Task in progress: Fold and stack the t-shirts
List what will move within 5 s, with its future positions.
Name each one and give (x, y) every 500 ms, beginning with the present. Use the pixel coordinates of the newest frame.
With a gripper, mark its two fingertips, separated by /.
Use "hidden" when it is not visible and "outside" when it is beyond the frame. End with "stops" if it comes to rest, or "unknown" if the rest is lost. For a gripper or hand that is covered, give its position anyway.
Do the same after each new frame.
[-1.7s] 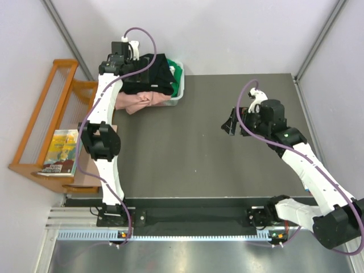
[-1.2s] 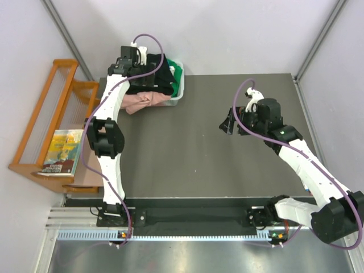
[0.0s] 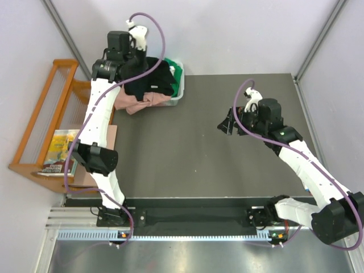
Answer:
black t-shirt: (147, 77) (170, 93) (190, 118) (220, 133) (240, 160) (211, 167) (194, 168) stops
robot's left gripper: (146, 65)/(147, 65) (157, 63)/(159, 65) (184, 80)/(185, 81) (226, 112)/(227, 114) (223, 109)/(224, 111) (158, 155)/(160, 155) (137, 151)/(144, 155) (147, 133)/(160, 143) (149, 154)/(161, 164) (149, 152)/(161, 162) (152, 156)/(156, 160)
robot's right gripper: (218, 126)/(234, 125) (224, 127)/(240, 127) (232, 118)/(249, 120) (240, 114)/(258, 118) (248, 113)/(267, 117) (248, 116)/(268, 121) (240, 123)/(259, 126) (231, 146)/(248, 148) (230, 168)/(242, 171) (226, 162)/(238, 164) (231, 159)/(231, 159)

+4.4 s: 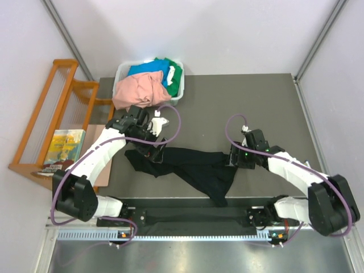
black t-shirt: (193, 169) (192, 169) (194, 164) (197, 154) stops
robot's left gripper: (149, 151)/(161, 161) (150, 155)/(158, 160) (153, 154)/(153, 154) (147, 140)/(159, 150) (145, 145)/(158, 155) (149, 148)/(161, 156) (152, 139)/(166, 147) (155, 147)/(169, 155) (159, 155)/(172, 164) (158, 157)/(165, 161) (158, 157)/(158, 157)
robot's right gripper: (227, 164)/(239, 166) (231, 160)/(232, 160) (231, 136)/(232, 136) (241, 126)/(242, 126) (234, 117)/(248, 122) (229, 142)/(241, 145) (229, 143)/(240, 146) (229, 144)/(239, 147) (229, 146)/(239, 148) stops

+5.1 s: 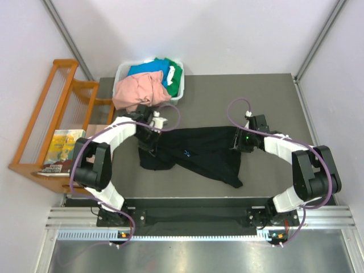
black t-shirt: (198, 151) (191, 151) (187, 150) (187, 150) (187, 150) (188, 151) (207, 150) stops
robot's left gripper: (154, 155)/(154, 155) (117, 148)/(117, 148) (112, 141)/(112, 141) (113, 141)/(113, 141) (115, 141)/(115, 141) (115, 142)/(115, 142) (121, 144)/(122, 145) (126, 146)/(128, 147) (149, 159)/(152, 161) (147, 152)/(155, 155) (138, 149)/(150, 152)
robot's right gripper: (231, 148)/(236, 149) (233, 148)/(236, 149) (254, 138)/(254, 138) (239, 151)/(247, 154) (236, 150)/(242, 153) (236, 152)/(236, 152) (267, 144)/(267, 145) (263, 150)/(271, 156) (253, 138)/(264, 144) (251, 141)/(259, 146) (250, 142)/(255, 145)

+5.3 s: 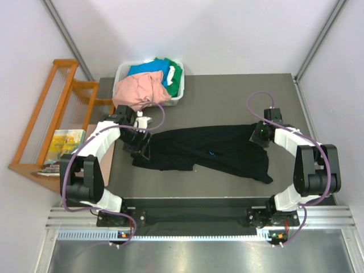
black t-shirt: (208, 150) (207, 149) (206, 144) (200, 135) (209, 133) (234, 143) (214, 160) (203, 156) (203, 152) (202, 155) (203, 156)
robot's left gripper: (138, 155)/(149, 158) (144, 154)/(144, 154) (136, 131)/(136, 131) (123, 119)/(123, 119) (112, 97)/(112, 97) (89, 98)/(89, 98) (96, 113)/(96, 113) (119, 114)/(119, 114) (126, 111)/(126, 111) (125, 118)/(125, 118) (126, 123)/(126, 123)
robot's right gripper: (250, 142)/(254, 144) (252, 142)/(252, 143) (256, 126)/(256, 126) (264, 110)/(265, 110) (288, 101)/(289, 101) (346, 109)/(346, 109) (336, 111)/(337, 111) (265, 102)/(265, 103) (264, 93)/(265, 93) (261, 113)/(262, 113) (265, 116)/(265, 116)

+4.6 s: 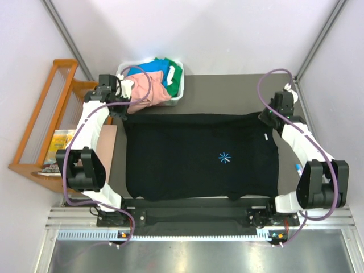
robot's left gripper: (125, 118)/(125, 118) (127, 123)/(127, 123) (130, 126)/(130, 126) (131, 131)/(131, 131) (132, 135)/(132, 135) stops
robot's right gripper: (262, 115)/(262, 116) (269, 114)/(269, 115) (256, 110)/(257, 110) (248, 97)/(259, 105) (241, 109)/(254, 116) (242, 121)/(251, 125) (245, 127)/(253, 131) (248, 130)/(256, 134) (249, 130)/(256, 133) (253, 132)/(253, 132) (252, 123)/(252, 123)

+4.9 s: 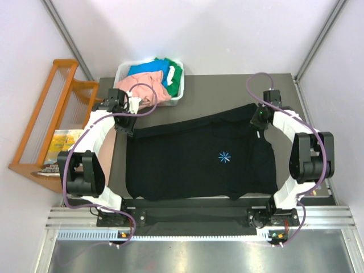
robot's right gripper: (251, 125)/(252, 126) (248, 123)/(254, 126) (247, 135)/(251, 137) (243, 131)/(254, 136) (254, 112)/(264, 118) (258, 118)/(267, 124) (264, 121)/(273, 127) (265, 122)/(266, 123) (269, 116)/(269, 116) (264, 112)/(278, 121) (250, 106)/(262, 112)

